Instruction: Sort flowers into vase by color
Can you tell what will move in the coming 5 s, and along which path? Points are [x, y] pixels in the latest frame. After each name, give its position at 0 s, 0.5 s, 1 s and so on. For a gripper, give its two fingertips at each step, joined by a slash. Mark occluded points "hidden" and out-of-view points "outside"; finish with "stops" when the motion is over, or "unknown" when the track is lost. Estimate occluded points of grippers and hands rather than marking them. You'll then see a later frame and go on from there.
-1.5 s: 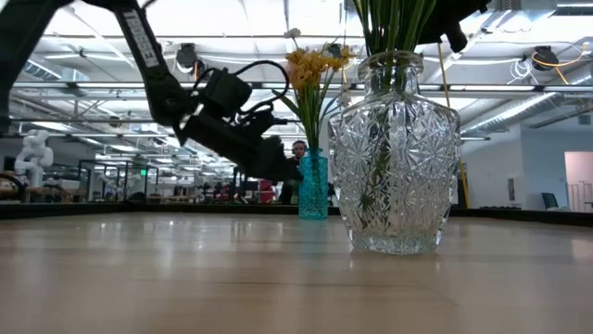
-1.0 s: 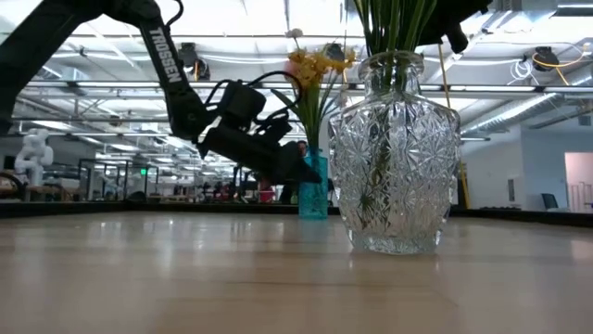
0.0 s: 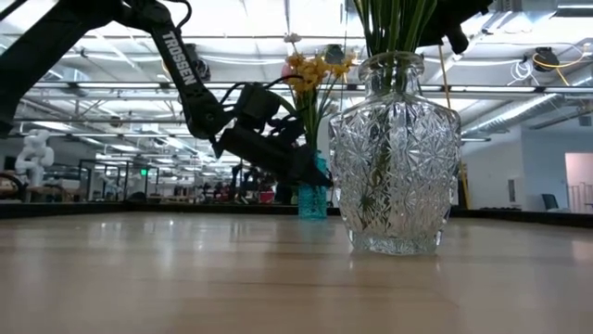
blue glass vase with flowers: [312, 185] [313, 148] [314, 111] [315, 83] [313, 89] [314, 89] [313, 89] [312, 89] [295, 123] [282, 168] [279, 182]
robot's left gripper: [317, 184]/[328, 183] [321, 153]/[329, 148] [319, 91]/[321, 79] [327, 86]/[329, 78] [325, 91]/[329, 86] [325, 92]/[330, 86] [328, 84]/[334, 77] [322, 91]/[330, 83] [304, 125]/[313, 119] [284, 168]/[295, 166] [286, 181]/[297, 182]
robot's right gripper: [394, 47]/[394, 47] [397, 53]/[397, 53] [379, 16]/[379, 17] outside outside outside outside [314, 12]/[315, 21] [364, 21]/[367, 34] [376, 19]/[379, 31] [372, 19]/[375, 32]

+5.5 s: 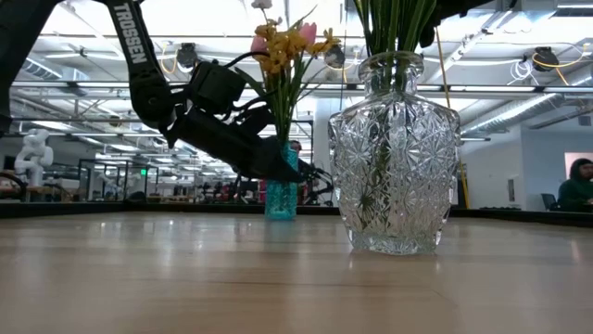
robot's left gripper: [289, 178]/[300, 179] [290, 178]/[301, 179] [291, 178]/[301, 178] [289, 177]/[304, 176] [277, 164]/[291, 161] [238, 148]/[248, 131] [219, 87]/[222, 57] [194, 80]/[162, 39] [156, 62]/[99, 12] [134, 65]/[67, 16] [138, 69]/[74, 20]
robot's right gripper: [372, 20]/[375, 32] [373, 22]/[376, 34] [373, 23]/[376, 35] [374, 26]/[377, 38] [374, 27]/[377, 39] [377, 26]/[379, 37] [399, 38]/[400, 51] [423, 68]/[422, 85] [425, 55]/[422, 77] [427, 54]/[422, 75] [432, 81]/[425, 99]

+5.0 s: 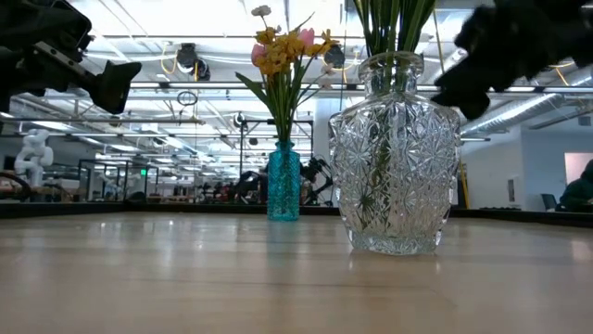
robot's left gripper: [138, 69]/[74, 20] [138, 69]/[75, 21] [138, 69]/[76, 21] [138, 69]/[76, 21] [138, 70]/[76, 22] [138, 70]/[76, 22] [138, 70]/[76, 22] [165, 89]/[150, 86] stops
robot's right gripper: [432, 81]/[425, 99] [475, 95]/[459, 113] [494, 37]/[469, 59] [471, 82]/[457, 95] stops

